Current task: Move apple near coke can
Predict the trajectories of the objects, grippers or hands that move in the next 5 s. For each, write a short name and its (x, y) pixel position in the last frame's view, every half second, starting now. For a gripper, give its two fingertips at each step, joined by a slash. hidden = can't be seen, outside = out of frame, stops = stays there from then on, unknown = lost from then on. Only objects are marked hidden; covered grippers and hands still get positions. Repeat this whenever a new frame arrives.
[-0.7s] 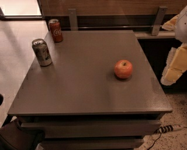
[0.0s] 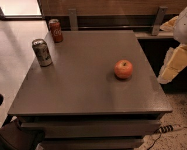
red apple: (124, 69) (124, 69) (124, 69) (124, 69) (124, 69) (124, 69) (123, 70) (122, 70) (121, 70) (123, 64) (128, 47)
robot gripper: (160, 81)/(161, 28) (147, 83)/(153, 38) (134, 85)/(145, 48) (125, 79)/(137, 46) (120, 79)/(134, 48) (116, 80)/(129, 53) (114, 76)/(124, 56) (113, 73)/(120, 58) (112, 72)/(119, 59) (114, 66)/(121, 53) (119, 50)/(126, 36)

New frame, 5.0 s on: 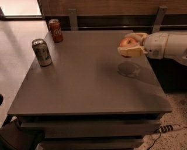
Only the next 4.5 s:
red apple: (128, 47) (122, 23) (111, 17) (98, 19) (85, 22) (79, 28) (74, 33) (71, 36) (69, 36) (69, 36)
robot gripper: (119, 50)/(126, 36) (113, 23)/(121, 11) (102, 16)/(111, 6) (89, 18)/(98, 10) (76, 21)/(85, 13) (71, 26)/(80, 19) (66, 32)/(75, 25) (62, 35)/(71, 27) (61, 35)/(69, 28) (60, 35)/(69, 28)

